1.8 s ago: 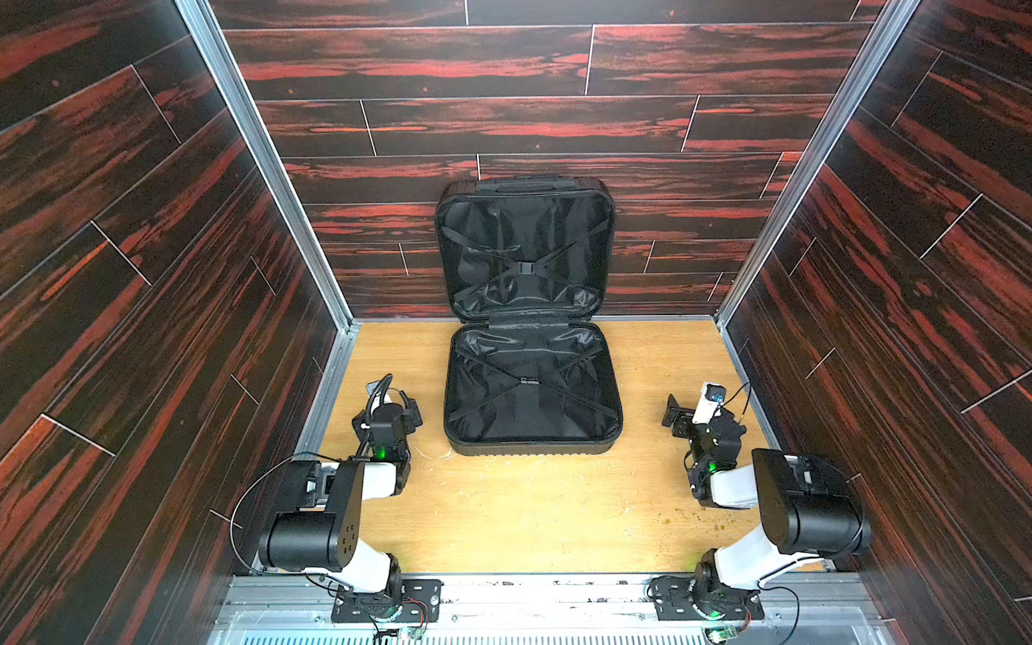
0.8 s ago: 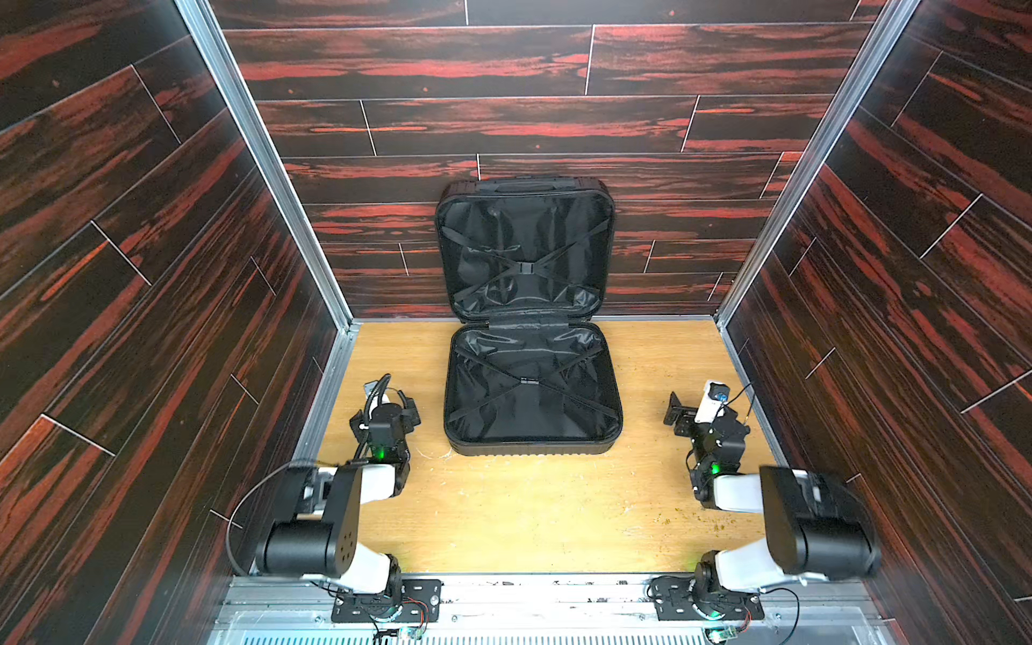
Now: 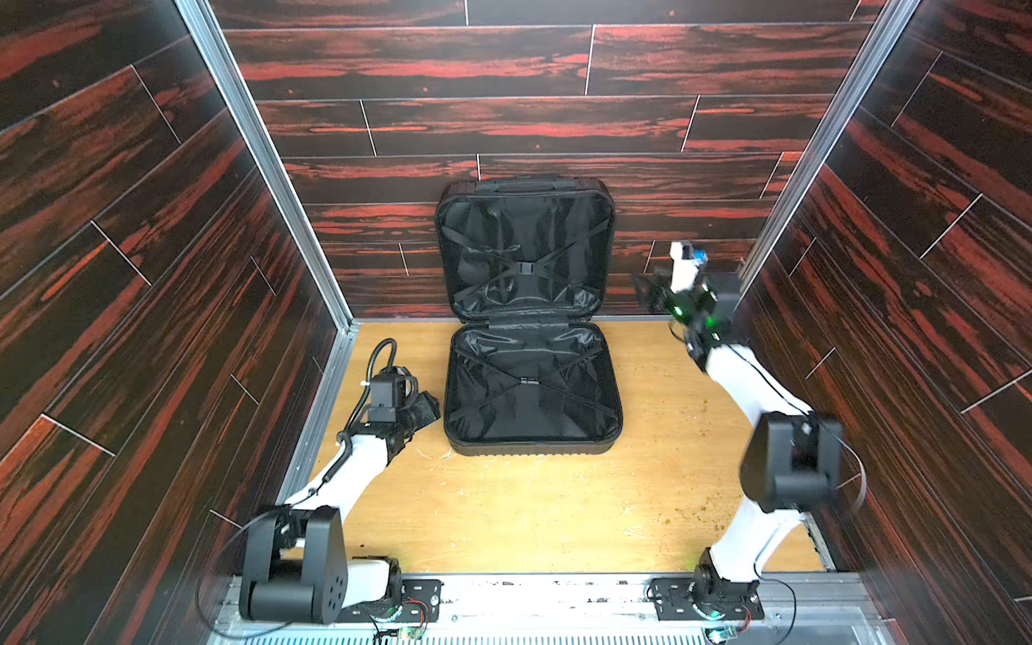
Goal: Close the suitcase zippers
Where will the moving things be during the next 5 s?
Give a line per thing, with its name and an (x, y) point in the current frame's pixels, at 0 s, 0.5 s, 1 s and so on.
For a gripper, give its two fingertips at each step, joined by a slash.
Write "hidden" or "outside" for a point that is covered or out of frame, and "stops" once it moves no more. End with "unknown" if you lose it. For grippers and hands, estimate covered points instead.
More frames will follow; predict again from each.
black hard-shell suitcase: (529, 318) (529, 318) (530, 318) (531, 318) (530, 318) (529, 321) (524, 346) (523, 367) (528, 373) (522, 377) (501, 374)
right gripper: (635, 276)/(650, 289) (623, 256)/(628, 273) (614, 250)/(615, 268) (611, 253)/(613, 270) (613, 256)/(614, 273) (617, 266)/(619, 283) (617, 321)/(619, 338) (618, 361)/(621, 380) (624, 373)/(629, 392) (617, 400)/(620, 417) (590, 413)/(593, 429)

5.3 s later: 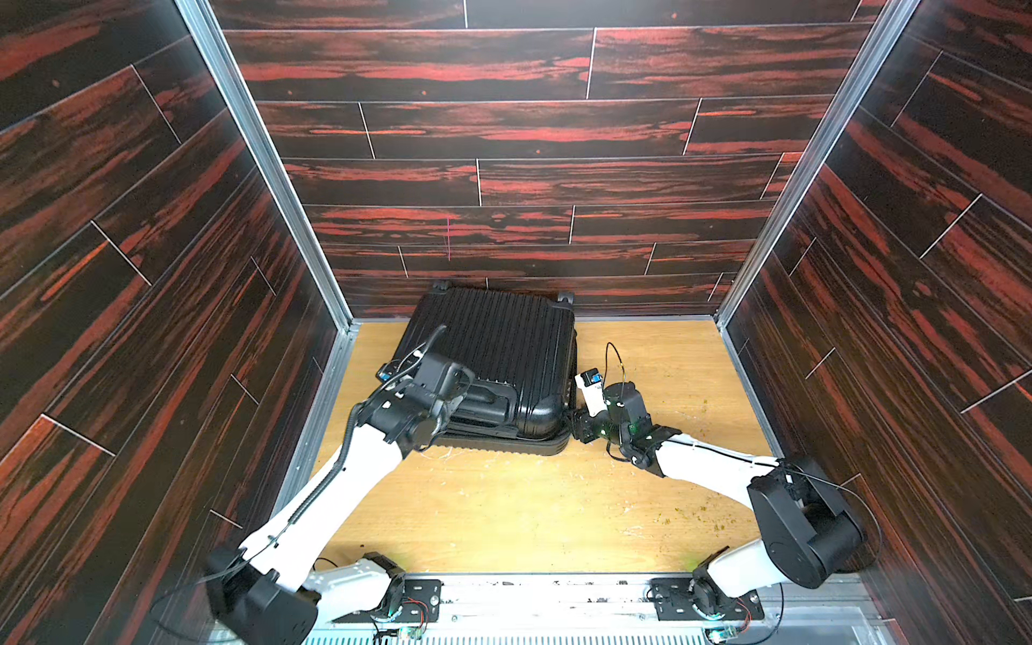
black hard-shell suitcase: (487, 369) (487, 369) (486, 369) (488, 368) (498, 370) (508, 373) (506, 370) (496, 372) stops
left gripper: (461, 397)/(469, 408) (480, 395)/(489, 406) (489, 401)/(498, 411) (464, 392)/(474, 403) (432, 366)/(441, 379) (434, 343)/(438, 359) (437, 333)/(436, 349) stops
right gripper: (572, 416)/(576, 432) (577, 397)/(582, 416) (605, 386)/(612, 407) (628, 384)/(634, 404) (625, 398)/(633, 418) (628, 398)/(633, 417) (617, 397)/(618, 415) (599, 412)/(599, 428) (591, 425)/(591, 438) (583, 438)/(587, 451) (575, 437)/(580, 449)

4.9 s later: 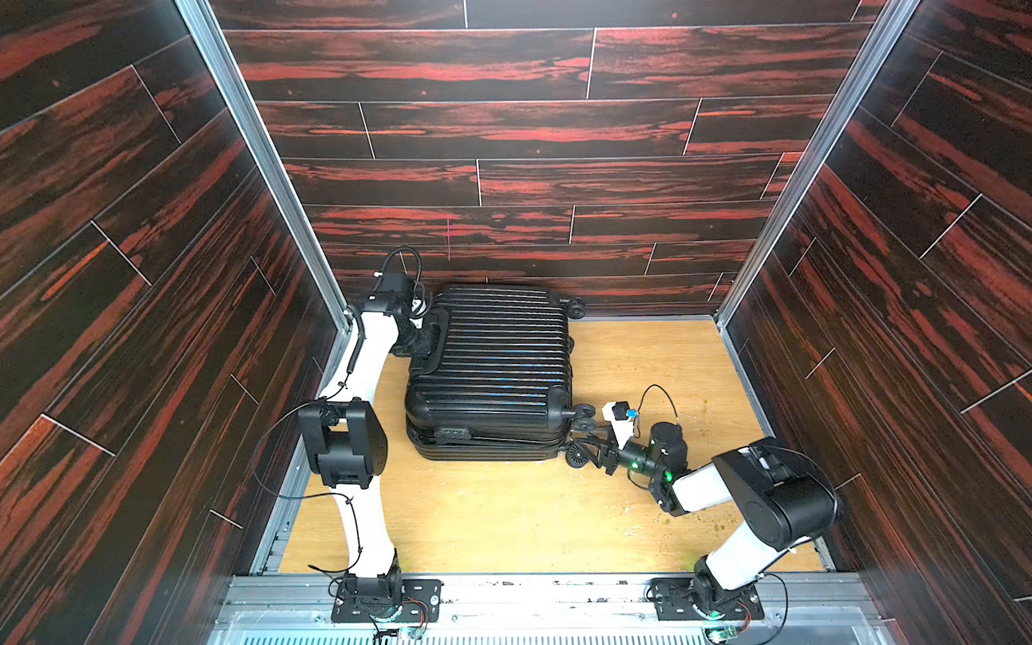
left gripper: (431, 334)/(429, 348) (431, 334)/(429, 348) (429, 334)/(427, 348) (430, 334)/(428, 349) (465, 344)/(457, 368) (520, 401)/(508, 419) (530, 418)/(516, 434) (544, 428)/(531, 443) (565, 420)/(553, 434) (580, 409)/(569, 425) (567, 393)/(557, 410)

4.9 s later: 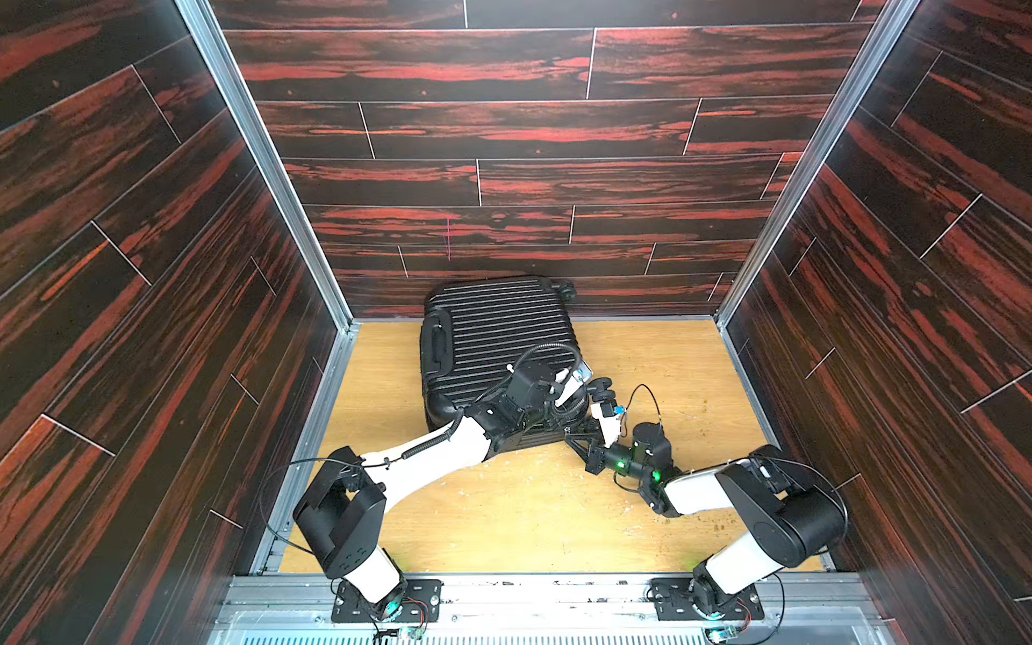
left gripper: (584, 403)/(572, 419) (463, 331)/(460, 352) (429, 335)/(431, 353) (438, 338)/(440, 354) (439, 337)/(441, 353) (439, 337)/(440, 353) (437, 341)/(440, 357) (435, 345)/(439, 361) (435, 345)/(439, 361) (436, 348)/(440, 364) (445, 362)/(451, 376)

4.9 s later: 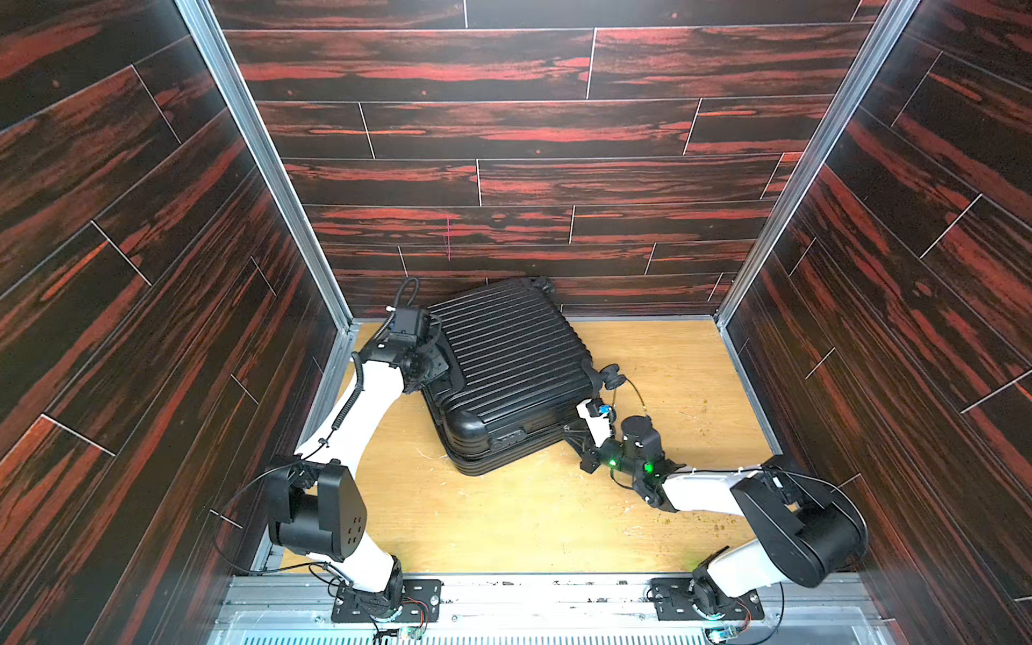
black hard-shell suitcase: (508, 372) (514, 376) (526, 377) (537, 379) (543, 379) (543, 379) (541, 379) (532, 379) (521, 381) stops
left gripper: (442, 358)/(447, 372) (460, 377)/(466, 390) (479, 387)/(485, 398) (501, 371)/(495, 385) (475, 397)/(458, 414) (482, 399)/(462, 412) (494, 408)/(476, 417) (499, 417)/(480, 424) (504, 427)/(485, 432) (511, 431)/(490, 435) (526, 427)/(505, 433)
right gripper: (563, 431)/(564, 437) (535, 450)/(537, 455) (522, 466)/(524, 471) (545, 469)/(547, 474) (558, 466)/(560, 471) (559, 466)/(561, 471) (567, 464)/(569, 469) (578, 460)/(579, 465) (588, 455)/(590, 460) stops

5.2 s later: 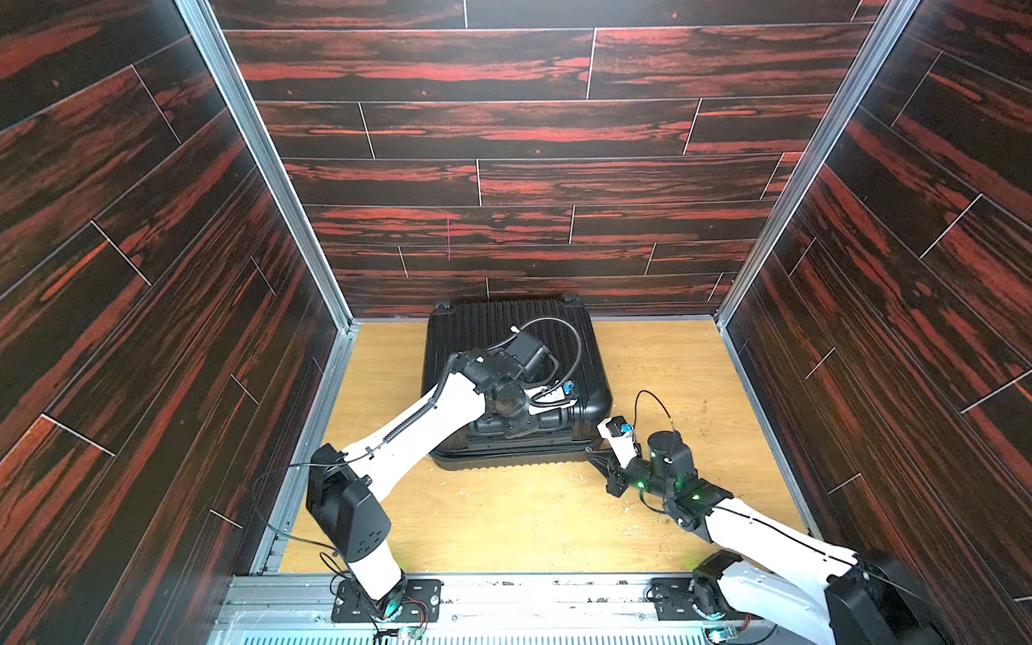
left gripper: (535, 424)/(514, 431) (559, 408)/(540, 419) (580, 392)/(563, 405) (596, 378)/(581, 392) (608, 368)/(594, 383) (616, 363)/(604, 379) (606, 345)/(595, 364) (535, 308)/(526, 329) (450, 308)/(441, 327) (436, 328)/(422, 341) (437, 355)/(421, 366)
right gripper: (585, 453)/(587, 458) (579, 443)/(581, 448) (570, 441)/(572, 446) (556, 448)/(557, 453) (539, 458)/(541, 463) (533, 460)/(535, 465) (531, 459)/(533, 464) (534, 461)/(535, 466) (536, 462)/(537, 467) (543, 465)/(544, 470) (550, 468)/(552, 472)

